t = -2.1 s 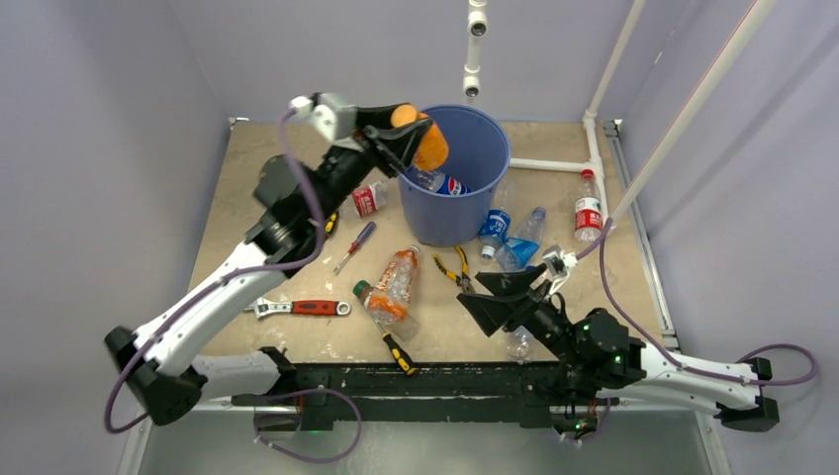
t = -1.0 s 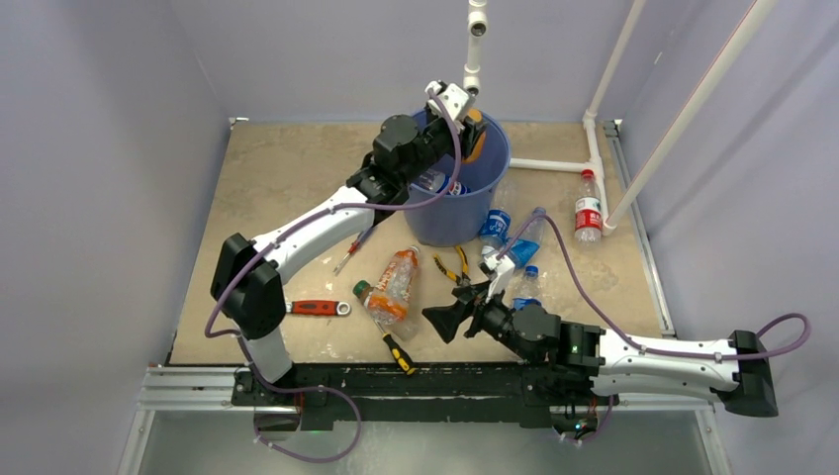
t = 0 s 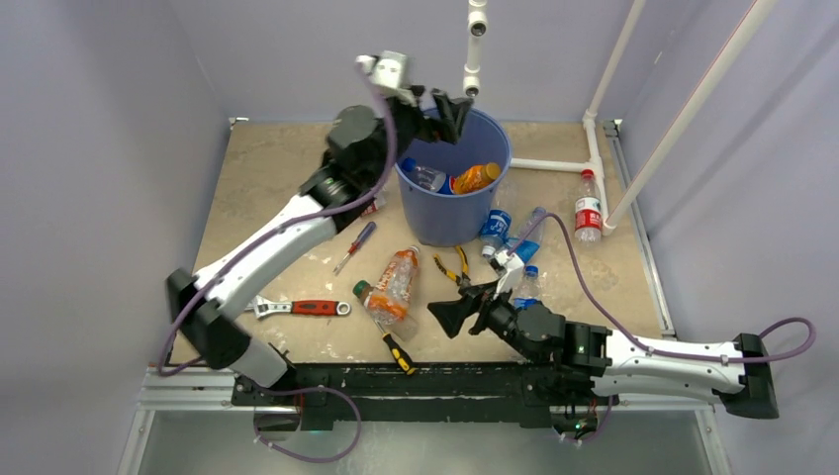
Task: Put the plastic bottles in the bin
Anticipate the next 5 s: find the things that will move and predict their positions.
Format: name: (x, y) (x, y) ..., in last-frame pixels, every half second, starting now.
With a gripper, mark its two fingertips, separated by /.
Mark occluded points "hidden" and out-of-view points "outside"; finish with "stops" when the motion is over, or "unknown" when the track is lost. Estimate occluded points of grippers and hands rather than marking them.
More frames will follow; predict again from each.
crushed bottle with orange label: (396, 282) (396, 282) (396, 282) (396, 282) (396, 282) (396, 282) (396, 283) (399, 278) (403, 260) (406, 240) (410, 259)
robot's left gripper: (427, 86)/(471, 99) (316, 158)/(365, 162) (324, 212)/(368, 220) (361, 232)/(397, 249) (376, 262)/(407, 285) (380, 273)/(410, 297) (381, 277)/(408, 301) (387, 284)/(403, 299) (391, 271)/(397, 276) (393, 261)/(397, 269) (403, 277)/(405, 286)
robot's right gripper: (429, 303)/(458, 288) (433, 309)/(459, 294) (411, 320)/(444, 306) (423, 293)/(454, 293) (428, 293)/(458, 294) (434, 293)/(464, 294) (438, 292)/(467, 293) (441, 292)/(470, 294) (439, 287)/(470, 286) (457, 250)/(481, 234) (432, 233)/(454, 213)

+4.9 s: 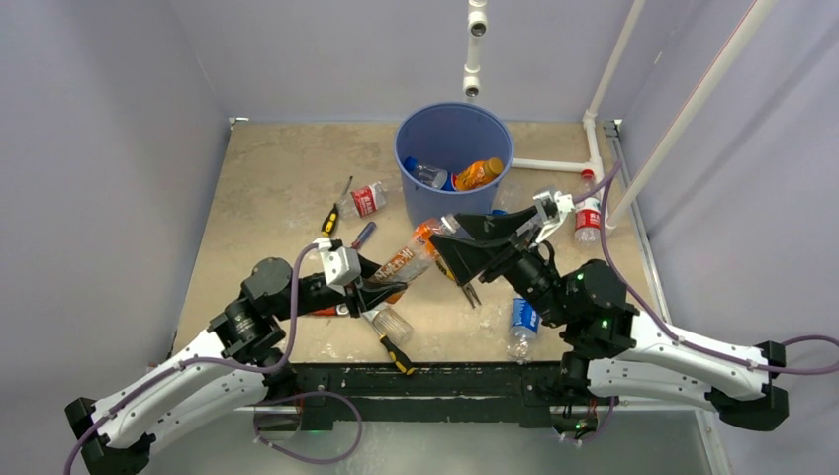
crushed bottle with orange label: (410, 258) (406, 263) (405, 264) (422, 243) (450, 207) (472, 165) (484, 133) (478, 142) stops
robot's left gripper: (404, 274)/(407, 283) (401, 278)/(403, 288) (401, 277)/(403, 287) (403, 271)/(408, 290) (377, 241)/(398, 285) (349, 223)/(383, 257) (335, 217)/(372, 247) (341, 218)/(378, 247) stops
robot's right gripper: (434, 233)/(457, 212) (437, 229)/(457, 213) (419, 230)/(432, 220) (423, 228)/(430, 223) (463, 192)/(472, 185) (477, 91)/(494, 91) (499, 77)/(513, 80) (479, 106)/(492, 109) (477, 114)/(489, 117) (472, 119)/(484, 121) (481, 98)/(494, 100)

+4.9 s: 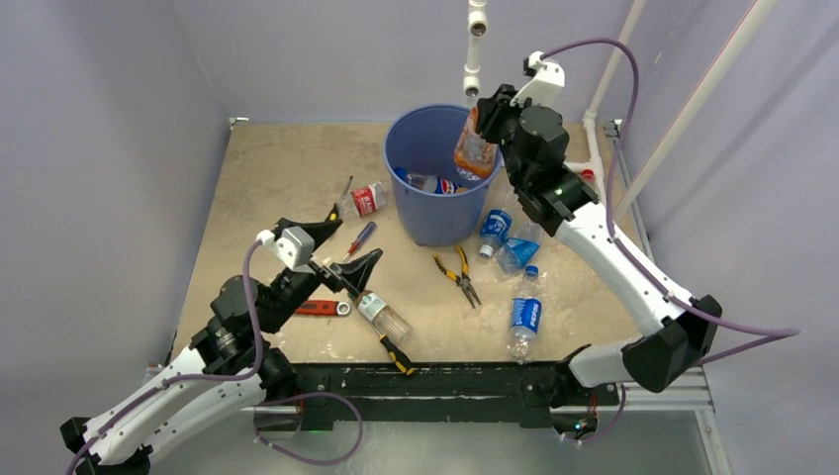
crushed bottle with orange label: (477, 142) (457, 164) (443, 184) (449, 185) stops
crushed bottle with light blue label: (522, 243) (522, 243) (522, 243) (522, 243) (522, 243) (522, 243) (522, 243) (522, 243) (522, 243) (521, 242) (537, 218)
robot's left gripper: (345, 219)/(382, 249) (351, 220)/(387, 250) (352, 221)/(388, 251) (352, 221)/(388, 251) (352, 220)/(390, 244) (335, 228)/(378, 234) (327, 236)/(370, 239) stops
robot's right gripper: (483, 99)/(496, 102) (442, 150)/(455, 148) (432, 173)/(444, 171) (426, 165)/(460, 158) (499, 174)/(535, 171) (498, 240)/(525, 247) (510, 242)/(536, 259) (540, 222)/(560, 245) (535, 228)/(549, 243) (528, 235)/(535, 243) (547, 212)/(551, 216)

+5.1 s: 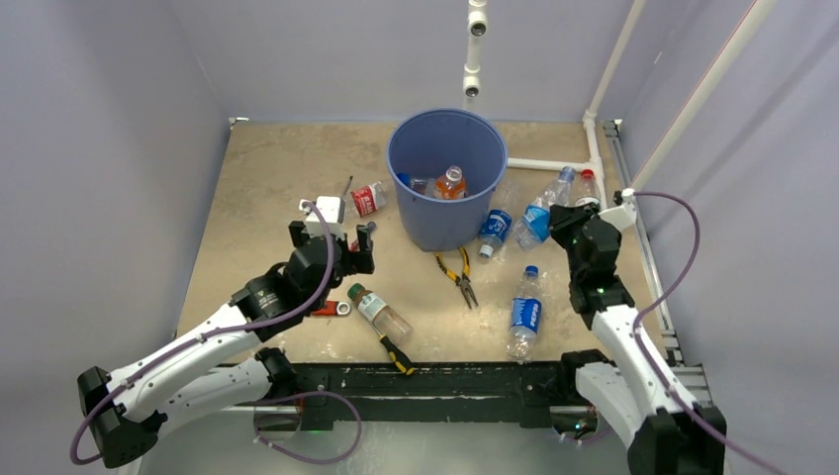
crushed bottle with light blue label: (543, 210) (532, 189) (490, 241) (456, 243) (441, 246) (439, 248) (434, 228) (424, 191) (415, 158) (420, 163) (430, 167)
robot's left gripper: (327, 237)/(370, 241) (315, 219)/(357, 222) (379, 174)/(404, 216) (434, 177)/(444, 226) (434, 184)/(440, 215) (436, 190)/(439, 207) (426, 174)/(433, 190) (411, 72)/(430, 82) (422, 89)/(437, 97) (424, 110)/(438, 117) (430, 132)/(443, 138)
robot's right gripper: (555, 206)/(559, 209) (544, 182)/(548, 180) (500, 238)/(502, 230) (462, 232)/(463, 225) (444, 233)/(446, 226) (444, 235)/(446, 228) (466, 236)/(482, 196) (499, 225)/(523, 204) (494, 233)/(520, 216) stops

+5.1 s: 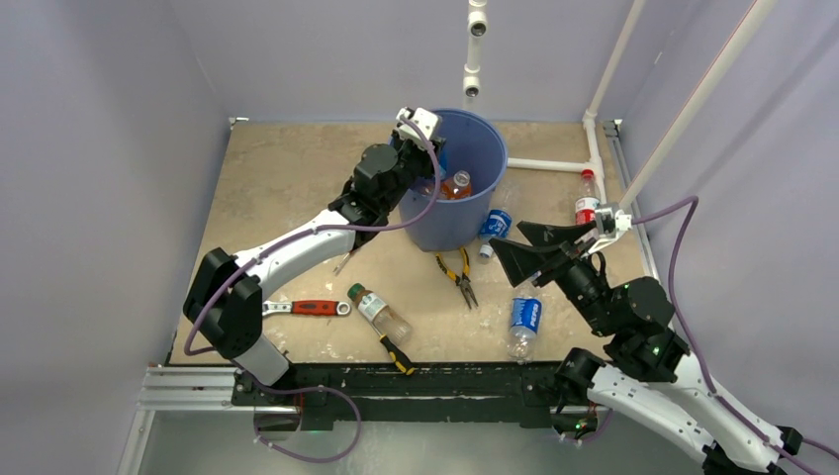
robot's left gripper: (432, 132)/(445, 139) (437, 139)/(449, 145) (418, 125)/(457, 144) (318, 144)/(367, 148) (316, 200)/(360, 200) (320, 201)/(364, 201) (329, 203)/(372, 204) (337, 207)/(378, 211) (342, 209)/(383, 215) stops
robot's right gripper: (491, 236)/(517, 221) (493, 236)/(520, 222) (496, 237)/(523, 223) (509, 233)/(538, 230) (532, 233)/(563, 253) (542, 225)/(570, 250) (547, 219)/(576, 245) (571, 217)/(600, 242) (576, 225)/(606, 246) (566, 221)/(593, 237) (560, 215)/(589, 232)

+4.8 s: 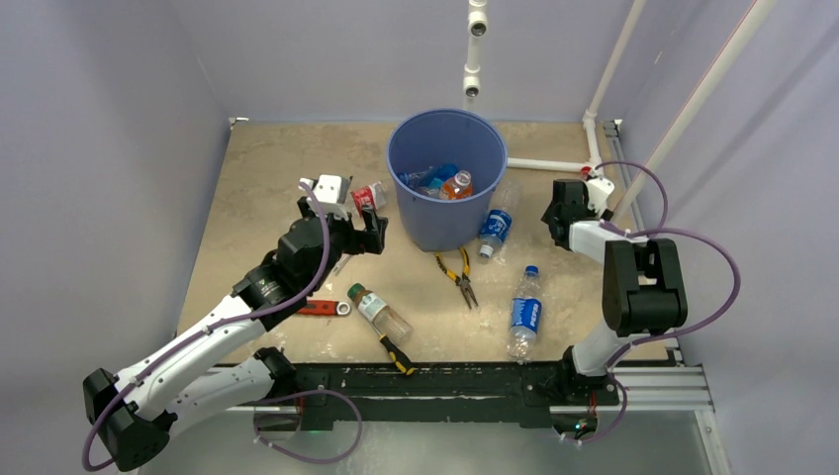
clear bottle with red cap: (586, 205) (586, 205) (585, 170) (551, 150) (507, 178) (475, 220) (440, 232) (437, 227) stops
robot's left gripper: (345, 212)/(386, 219) (346, 213)/(387, 219) (346, 213)/(387, 219) (328, 206)/(370, 210) (346, 173)/(383, 199) (413, 150)/(430, 202) (427, 150)/(437, 205) (419, 161)/(427, 207) (419, 174)/(424, 202) (425, 176)/(428, 198) (421, 169)/(426, 189)
robot's right gripper: (561, 217)/(589, 233) (562, 217)/(582, 229) (563, 195)/(580, 206) (542, 162)/(561, 170) (491, 223)/(502, 205) (479, 254)/(484, 231) (452, 263)/(455, 240) (442, 264)/(447, 243) (442, 264)/(445, 242) (438, 265)/(443, 243) (450, 266)/(461, 227)

